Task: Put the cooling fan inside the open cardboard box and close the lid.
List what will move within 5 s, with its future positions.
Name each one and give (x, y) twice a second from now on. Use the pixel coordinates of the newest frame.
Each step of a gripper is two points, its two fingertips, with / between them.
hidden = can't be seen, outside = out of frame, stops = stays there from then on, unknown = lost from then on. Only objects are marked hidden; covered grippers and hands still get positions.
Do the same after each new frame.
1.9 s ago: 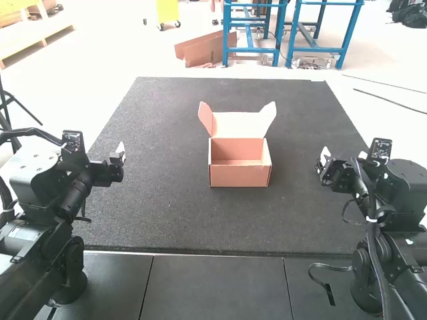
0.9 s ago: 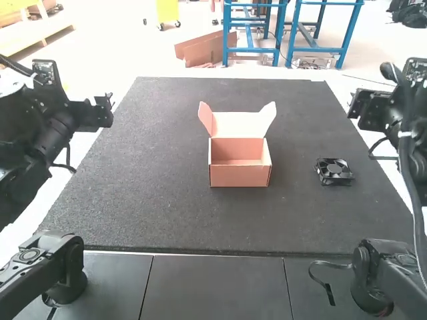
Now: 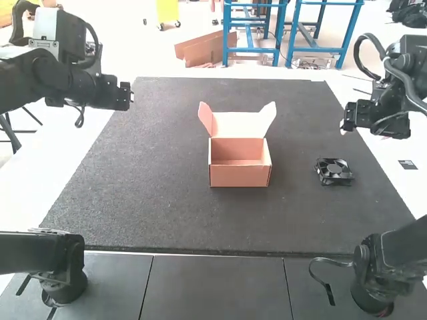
black cooling fan: (334, 171) (334, 171) (334, 171) (334, 171) (335, 170) (336, 168) (325, 125) (276, 113) (249, 131) (236, 146) (233, 162)
robot's left gripper: (94, 98)/(131, 98) (96, 96)/(132, 97) (98, 98)/(134, 99) (98, 100)/(134, 100) (99, 100)/(135, 101) (98, 101)/(134, 101) (98, 102)/(134, 103) (97, 108)/(133, 109) (94, 108)/(131, 109) (93, 107)/(130, 108) (97, 104)/(133, 105)
robot's right gripper: (344, 131)/(379, 135) (356, 155)/(389, 157) (351, 162)/(381, 163) (348, 164)/(376, 165) (347, 172)/(371, 173) (352, 173)/(352, 173) (348, 121)/(348, 121) (287, 112)/(287, 112) (264, 133)/(264, 133) (249, 143)/(249, 143) (232, 130)/(252, 136)

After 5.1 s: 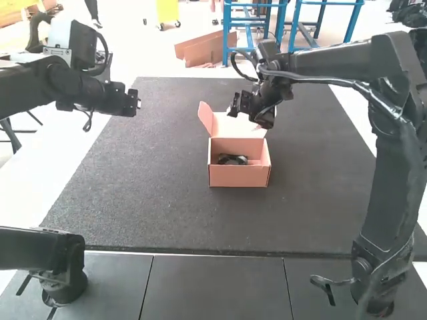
robot's left gripper: (103, 104)/(138, 106) (143, 103)/(173, 107) (164, 102)/(192, 105) (170, 103)/(197, 106) (182, 105)/(207, 104) (188, 107)/(213, 105) (188, 108)/(213, 106) (188, 109)/(212, 107) (188, 109)/(212, 107) (187, 110)/(212, 107) (192, 111)/(217, 109)
robot's right gripper: (228, 120)/(250, 127) (269, 96)/(295, 102) (272, 95)/(297, 100) (263, 96)/(286, 101) (262, 98)/(281, 103) (266, 105)/(275, 107) (269, 105)/(272, 106) (269, 101)/(273, 102) stops

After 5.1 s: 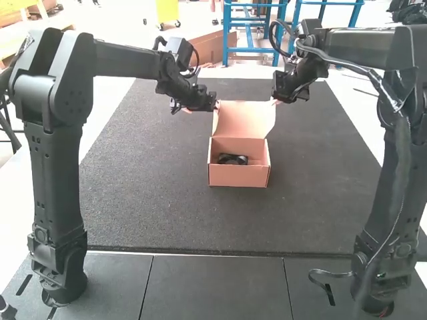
cardboard box with hinged lid: (241, 143) (238, 142) (238, 142) (238, 142) (239, 143) (240, 146) (239, 151) (239, 155) (239, 158) (238, 160) (238, 162)
robot's left gripper: (192, 112)/(217, 110) (189, 101)/(215, 98) (179, 104)/(206, 104) (164, 102)/(193, 102) (183, 114)/(210, 117) (190, 122)/(217, 126) (185, 136)/(212, 140) (174, 130)/(202, 135) (178, 97)/(207, 102) (209, 116)/(236, 123) (205, 144)/(231, 152)
robot's right gripper: (271, 102)/(271, 102) (266, 110)/(266, 110) (268, 116)/(268, 116) (268, 119)/(268, 119) (269, 122)/(269, 122) (270, 128)/(270, 128) (264, 148)/(264, 148) (253, 139)/(277, 139) (294, 113)/(324, 116) (309, 116)/(339, 120) (302, 116)/(330, 121)

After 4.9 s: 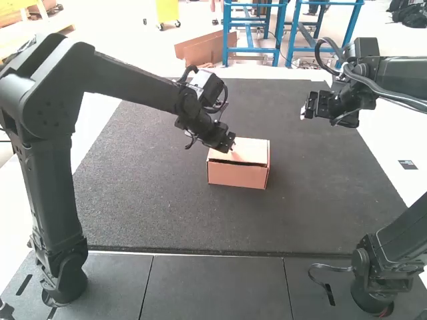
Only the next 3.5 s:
robot's left gripper: (206, 140)/(232, 148) (202, 118)/(229, 123) (173, 52)/(204, 54) (133, 82)/(166, 81) (118, 119)/(149, 119) (114, 138)/(145, 139) (89, 146)/(123, 142) (80, 150)/(115, 146)
robot's right gripper: (303, 117)/(331, 121) (302, 116)/(330, 121) (302, 73)/(331, 78) (324, 95)/(359, 96) (328, 126)/(366, 125) (328, 141)/(366, 139) (325, 152)/(361, 151) (326, 153)/(361, 154)

